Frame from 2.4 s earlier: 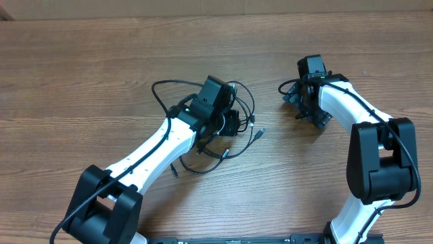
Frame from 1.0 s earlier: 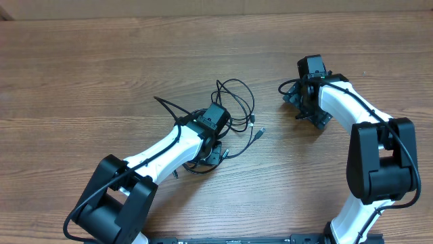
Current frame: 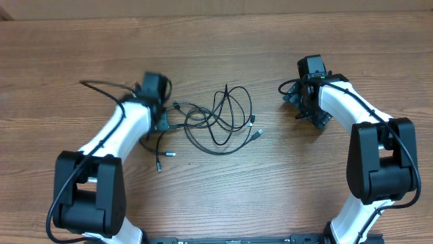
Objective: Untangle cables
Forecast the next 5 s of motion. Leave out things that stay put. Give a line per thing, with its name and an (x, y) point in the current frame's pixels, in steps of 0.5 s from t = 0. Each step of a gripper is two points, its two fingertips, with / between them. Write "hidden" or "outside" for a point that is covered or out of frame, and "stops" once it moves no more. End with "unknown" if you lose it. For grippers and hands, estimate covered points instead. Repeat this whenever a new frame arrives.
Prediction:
tangled black cables: (206, 125) (206, 125) (206, 125) (206, 125) (206, 125) (206, 125) (205, 125) (207, 124) (203, 123) (198, 120) (198, 120)
robot's left gripper: (143, 127)/(154, 125) (175, 120)/(188, 119) (187, 148)/(199, 146) (186, 143)/(199, 141) (188, 146)/(203, 142) (189, 147)/(201, 141) (193, 146)/(194, 146) (166, 117)/(168, 116) (147, 69)/(166, 72) (198, 108)/(212, 107) (236, 137)/(249, 139)

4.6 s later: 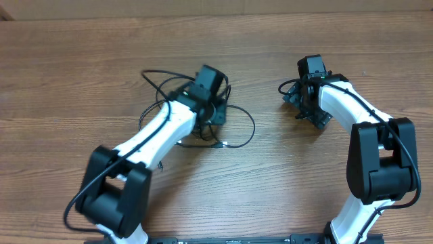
robot's left gripper: (209, 114)/(222, 114) (235, 137)/(250, 139) (230, 137)/(250, 141) (223, 130)/(243, 135) (223, 129)/(235, 131) (228, 129)/(228, 129) (224, 133)/(233, 136) (230, 123)/(234, 124) stops

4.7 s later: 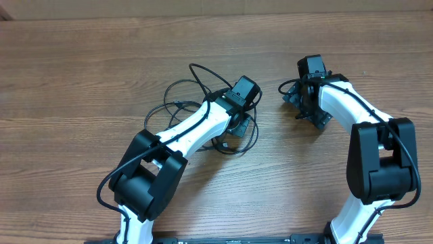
robot's left gripper: (232, 124)/(232, 124) (231, 124)/(231, 124) (217, 111)/(217, 111) (210, 108)/(211, 108) (203, 106)/(217, 105) (206, 108)/(226, 105) (207, 110)/(239, 106) stops

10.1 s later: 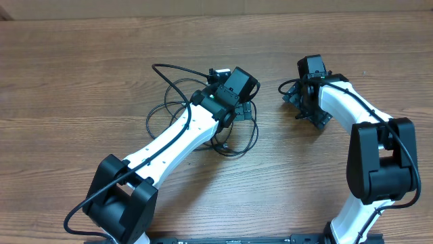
robot's left gripper: (208, 109)/(240, 105) (207, 109)/(240, 105) (204, 107)/(234, 103) (209, 107)/(227, 105) (218, 107)/(226, 107) (224, 113)/(239, 112) (213, 108)/(234, 107) (218, 113)/(242, 111) (226, 115)/(243, 114) (228, 116)/(243, 115) (231, 119)/(240, 118)

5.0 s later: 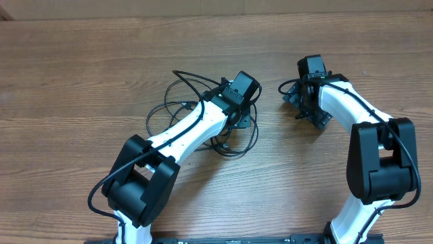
tangled black cables: (202, 121) (202, 121) (202, 122) (204, 114) (199, 119) (203, 127) (207, 135) stops
robot's left gripper: (231, 119)/(240, 118) (234, 116)/(239, 117) (232, 126)/(232, 126) (224, 79)/(225, 79) (198, 37)/(198, 37) (201, 86)/(201, 86) (221, 131)/(221, 131) (233, 166)/(234, 166) (222, 156)/(232, 157) (210, 129)/(222, 128) (205, 124)/(228, 126)

